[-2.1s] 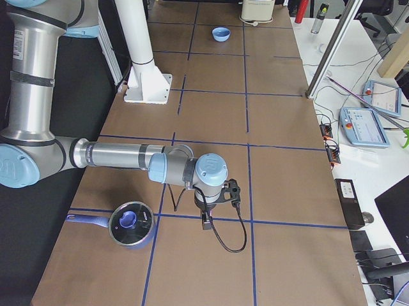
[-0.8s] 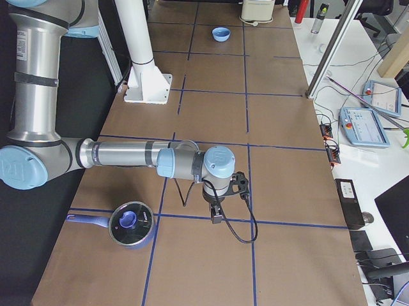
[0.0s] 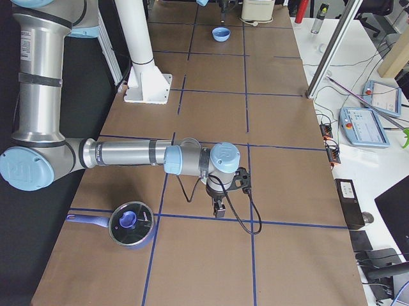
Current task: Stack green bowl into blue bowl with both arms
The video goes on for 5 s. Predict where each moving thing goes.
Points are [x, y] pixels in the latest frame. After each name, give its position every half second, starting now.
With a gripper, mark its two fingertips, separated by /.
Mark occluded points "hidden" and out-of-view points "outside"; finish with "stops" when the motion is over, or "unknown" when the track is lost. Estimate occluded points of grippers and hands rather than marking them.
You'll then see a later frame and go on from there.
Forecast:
blue bowl: [221, 34] [222, 34] [223, 35] [225, 39] [226, 59] [225, 73] [223, 82] [222, 85] stops
robot's left gripper: [225, 23]/[224, 28] [223, 29]/[223, 34] [224, 33]/[224, 34] [233, 35]/[233, 35] [230, 57]/[230, 57] [224, 76]/[225, 76] [224, 80]/[224, 80] [227, 64]/[227, 70] [240, 27]/[237, 34] outside/[232, 4] outside/[228, 2]
robot's right gripper: [211, 191]/[216, 213] [211, 192]/[216, 213] [211, 191]/[216, 213] [211, 191]/[216, 213] [211, 191]/[216, 213] [212, 191]/[217, 213] [212, 191]/[217, 213] [215, 187]/[219, 209] [222, 176]/[225, 197] [222, 173]/[226, 194] [216, 176]/[216, 195]

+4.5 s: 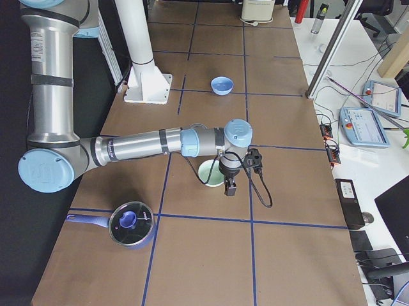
green bowl: [212, 173] [212, 173] [212, 173] [212, 171] [213, 161] [222, 110] [225, 79] [223, 78] [223, 80] [222, 84] [222, 84]
robot's right gripper: [222, 173]/[226, 193] [216, 176]/[217, 195] [212, 176]/[211, 193] [210, 183]/[210, 187] [217, 167]/[217, 168] [228, 111]/[228, 112] [219, 87]/[219, 88] [218, 86]/[217, 86] [219, 87]/[218, 87] [220, 83]/[217, 89] [230, 84]/[225, 94]

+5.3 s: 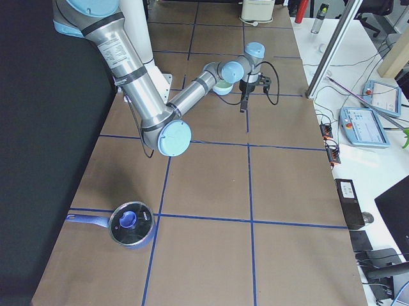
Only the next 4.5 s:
robot's right gripper: [243, 100]/[241, 112] [250, 142]/[255, 158] [228, 183]/[234, 204] [216, 195]/[221, 216] [212, 197]/[217, 218] stops

